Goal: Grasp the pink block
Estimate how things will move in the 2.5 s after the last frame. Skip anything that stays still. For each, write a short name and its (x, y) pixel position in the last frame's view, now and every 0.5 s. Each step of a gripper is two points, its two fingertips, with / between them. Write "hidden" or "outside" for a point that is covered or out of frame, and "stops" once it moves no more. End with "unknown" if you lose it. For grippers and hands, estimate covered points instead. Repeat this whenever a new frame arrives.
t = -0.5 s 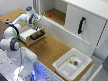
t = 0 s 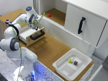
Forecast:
gripper: (41, 23)/(37, 21) (45, 20)/(40, 18) (48, 18)/(43, 16) (50, 17)/(44, 15) (51, 16)/(46, 15) (51, 16)/(47, 14)

